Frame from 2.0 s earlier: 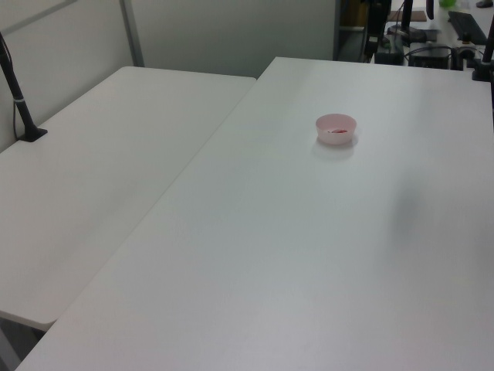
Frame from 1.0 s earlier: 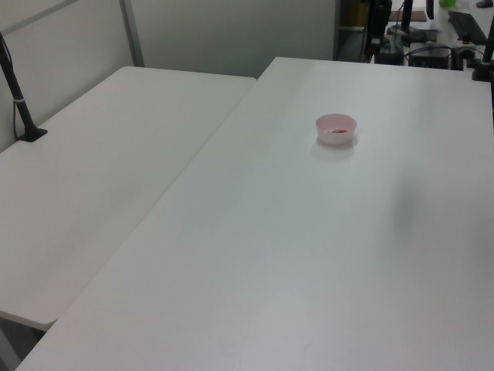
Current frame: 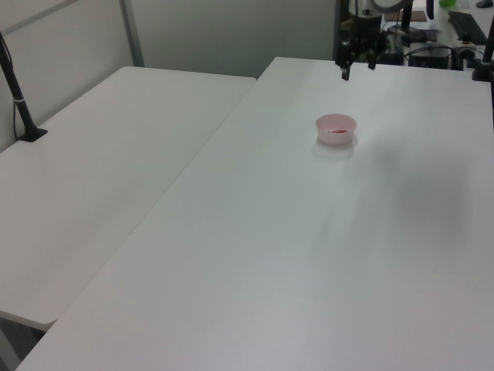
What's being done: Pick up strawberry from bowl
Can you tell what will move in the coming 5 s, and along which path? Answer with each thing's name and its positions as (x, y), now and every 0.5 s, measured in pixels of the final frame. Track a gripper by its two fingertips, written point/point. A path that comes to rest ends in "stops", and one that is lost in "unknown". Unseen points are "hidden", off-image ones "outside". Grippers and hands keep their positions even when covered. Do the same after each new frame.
red strawberry: (337, 134) (337, 134) (337, 134) (337, 134) (337, 133) (336, 130) (336, 130) (332, 125) (325, 125) stops
gripper: (370, 69)/(346, 79) (374, 101)/(347, 107) (358, 118)/(341, 120) (354, 124)/(335, 125) (355, 129)/(330, 132) (351, 130)/(329, 133) (345, 131)/(333, 133) (342, 124)/(330, 125) (342, 114)/(331, 116) (344, 109)/(329, 112) (349, 115)/(335, 119)

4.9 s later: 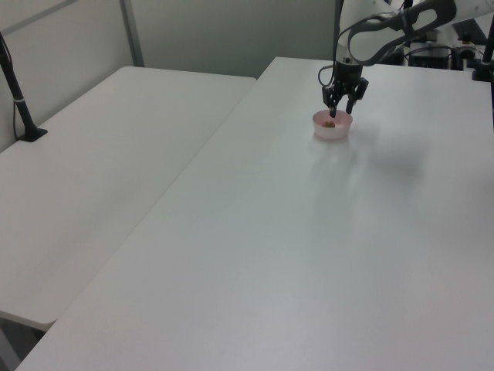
red strawberry: (328, 128) (328, 126) (326, 127) (322, 132) (321, 132) (321, 132) (324, 132) (327, 132) (327, 125) (341, 109) (371, 98)
gripper: (347, 113)/(333, 117) (347, 115)/(333, 118) (343, 114)/(329, 117) (338, 117)/(323, 119) (333, 118)/(318, 120) (333, 122)/(319, 125) (335, 128)/(320, 131) (334, 133)/(322, 135) (330, 126)/(320, 127) (344, 109)/(333, 113) (382, 96)/(378, 100)

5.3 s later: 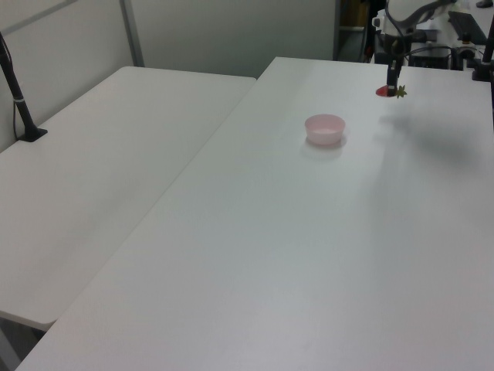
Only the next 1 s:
red strawberry: (391, 91) (391, 109) (391, 112)
gripper: (392, 91)/(391, 96) (393, 110)/(391, 115) (394, 80)/(390, 91)

